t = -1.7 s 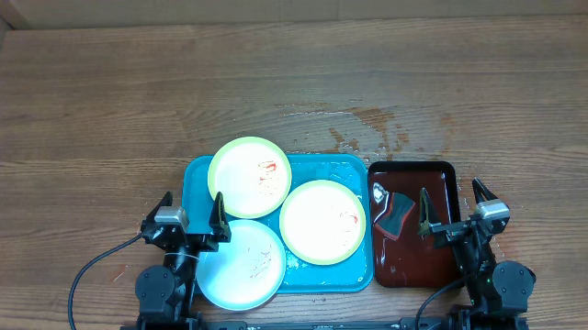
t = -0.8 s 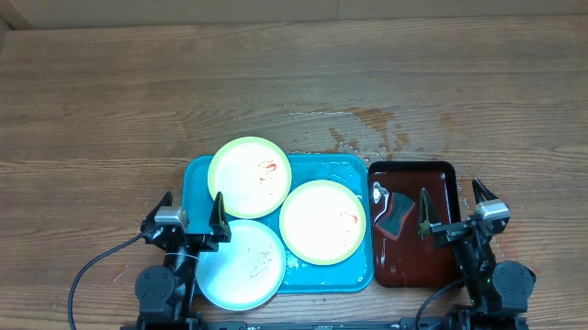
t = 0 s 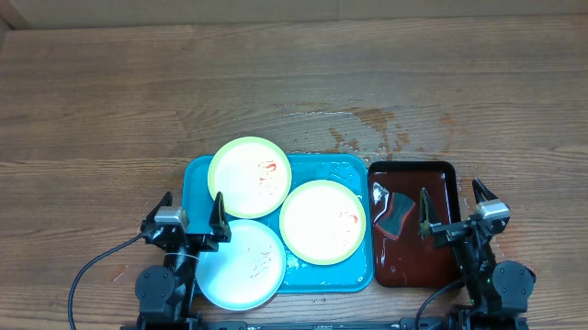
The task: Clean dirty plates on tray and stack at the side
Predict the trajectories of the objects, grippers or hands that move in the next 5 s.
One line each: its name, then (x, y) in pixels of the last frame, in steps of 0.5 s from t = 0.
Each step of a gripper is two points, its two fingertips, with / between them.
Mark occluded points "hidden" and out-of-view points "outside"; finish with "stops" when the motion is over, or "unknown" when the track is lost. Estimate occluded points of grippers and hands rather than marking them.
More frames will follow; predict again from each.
robot's left gripper: (172, 193)/(218, 194) (172, 193)/(218, 194) (172, 193)/(218, 194) (172, 193)/(218, 194) (172, 193)/(218, 194) (172, 193)/(218, 194) (172, 193)/(218, 194) (172, 193)/(218, 194) (183, 189)/(229, 196) (179, 165)/(227, 170) (194, 154)/(238, 153)
robot's right gripper: (424, 191)/(472, 182) (424, 191)/(471, 182) (422, 191)/(468, 186) (425, 172)/(470, 174) (421, 167)/(462, 183) (416, 181)/(458, 199) (418, 183)/(460, 200) (418, 187)/(460, 205) stops

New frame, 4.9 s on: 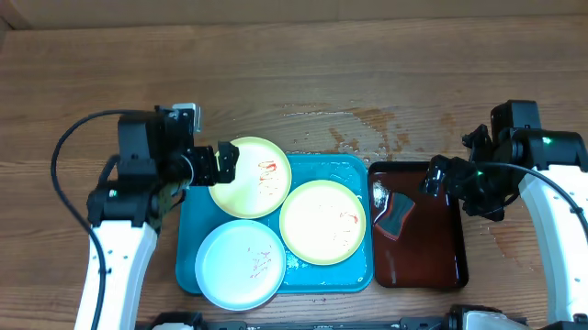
red and green sponge: (394, 215) (394, 216) (395, 217) (395, 217) (398, 215) (401, 214) (404, 213) (404, 214) (404, 217) (406, 216) (411, 211)
robot's right gripper: (419, 189)/(462, 207) (425, 196)/(469, 216) (368, 194)/(411, 201) (368, 209)/(407, 233) (369, 206)/(403, 228) (375, 189)/(411, 209) (392, 192)/(429, 212) (391, 207)/(416, 220) (401, 216)/(403, 216) (413, 223)/(414, 223) (416, 209)/(416, 209)

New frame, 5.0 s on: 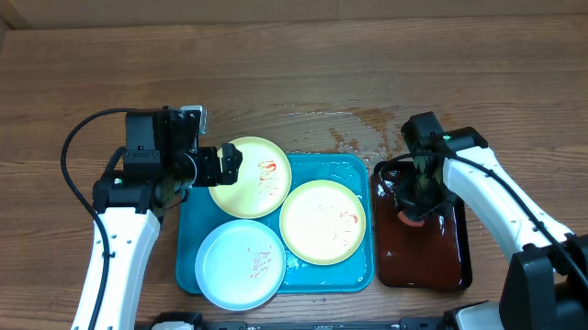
red and green sponge: (412, 210) (409, 219) (411, 216) (418, 201) (423, 202) (423, 204) (424, 204) (423, 209) (423, 218) (422, 228) (401, 233)
robot's left gripper: (196, 158)/(240, 157) (196, 158)/(240, 157) (197, 157)/(239, 156) (219, 162)/(219, 162) (266, 195)/(276, 199) (272, 210)/(283, 213) (267, 218)/(282, 221) (278, 224)/(292, 227) (288, 223)/(288, 223) stops
robot's right gripper: (416, 210)/(416, 210) (413, 224)/(413, 224) (416, 230)/(416, 230) (425, 193)/(425, 193) (429, 198)/(429, 198) (430, 201)/(430, 201) (430, 201)/(430, 201) (430, 202)/(431, 202) (430, 202)/(430, 202) (426, 230)/(427, 230) (406, 234)/(407, 234)

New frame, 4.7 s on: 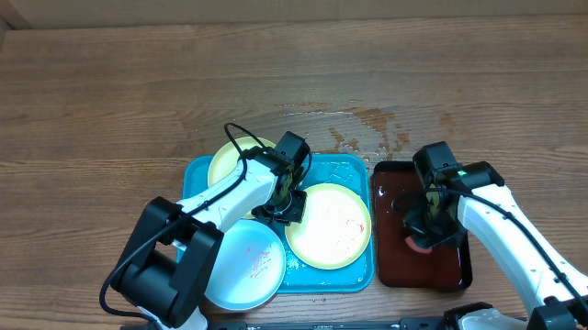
red and green sponge: (421, 237) (384, 229) (334, 225) (349, 230) (348, 211) (328, 215) (341, 221) (352, 222) (334, 228) (334, 206) (353, 213)
robot's right gripper: (425, 237)/(425, 237) (385, 231)/(385, 231) (337, 230)/(337, 230) (358, 243)/(358, 243) (353, 211)/(353, 211) (328, 222)/(328, 222) (347, 224)/(347, 224) (366, 224)/(366, 224) (329, 239)/(329, 239) (334, 212)/(334, 212) (365, 223)/(365, 223)

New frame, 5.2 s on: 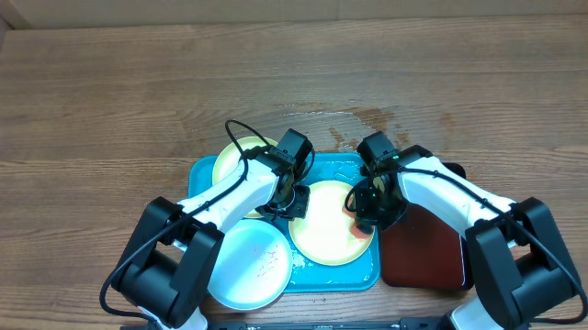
red and green sponge: (362, 220) (333, 227) (341, 215) (347, 212) (334, 209) (339, 204) (344, 214) (375, 203) (414, 180) (448, 190) (469, 186)
yellow plate: (332, 223) (332, 223) (332, 217) (332, 217) (332, 217) (332, 217) (332, 217) (332, 218) (336, 215) (348, 196) (374, 195)
robot's left gripper: (292, 215)/(292, 215) (292, 215)/(292, 215) (292, 214)/(292, 214) (292, 214)/(292, 214) (291, 214)/(292, 214) (291, 214)/(292, 214) (291, 214)/(292, 214) (293, 213)/(293, 213) (295, 213)/(295, 213) (309, 177)/(309, 177) (324, 170)/(324, 170)
robot's right gripper: (364, 226)/(364, 226) (336, 233)/(336, 233) (346, 219)/(346, 219) (358, 207)/(358, 207) (328, 217)/(328, 216) (355, 201)/(355, 201) (339, 228)/(339, 228) (383, 206)/(384, 206) (432, 179)/(432, 179) (450, 185)/(450, 186) (473, 179)/(473, 179)

